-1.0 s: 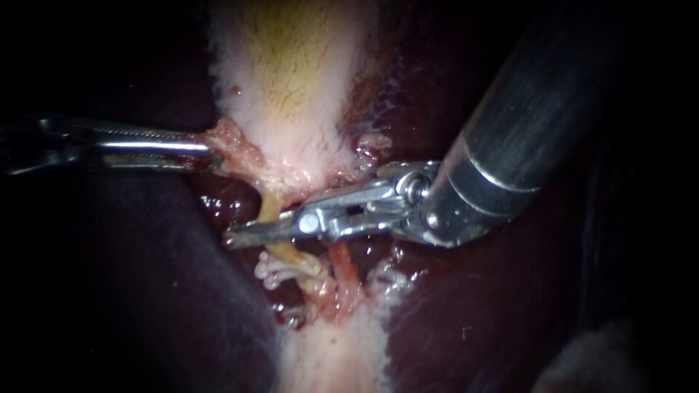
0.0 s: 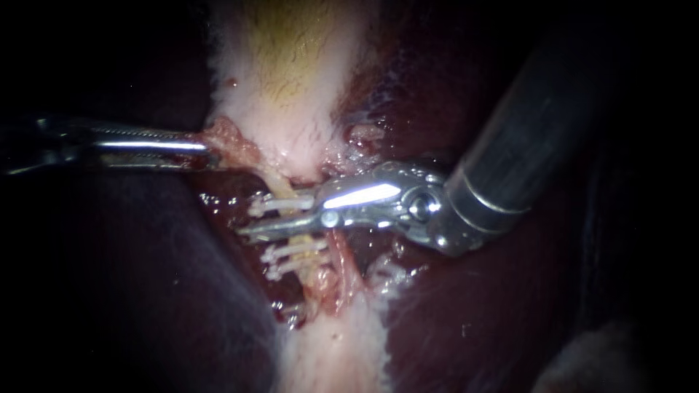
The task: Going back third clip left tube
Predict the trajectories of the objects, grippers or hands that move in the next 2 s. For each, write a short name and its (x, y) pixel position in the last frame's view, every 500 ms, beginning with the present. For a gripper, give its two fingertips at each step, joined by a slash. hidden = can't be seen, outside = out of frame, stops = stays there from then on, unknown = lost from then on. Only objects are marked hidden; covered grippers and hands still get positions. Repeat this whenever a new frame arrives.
left gripper: (217, 143)/(217, 163) (217, 143)/(217, 163) (217, 143)/(218, 163) (223, 142)/(224, 161) (237, 139)/(239, 158)
right gripper: (249, 196)/(239, 231) (292, 176)/(291, 226) (366, 171)/(371, 233) (417, 180)/(420, 245) (420, 183)/(423, 247)

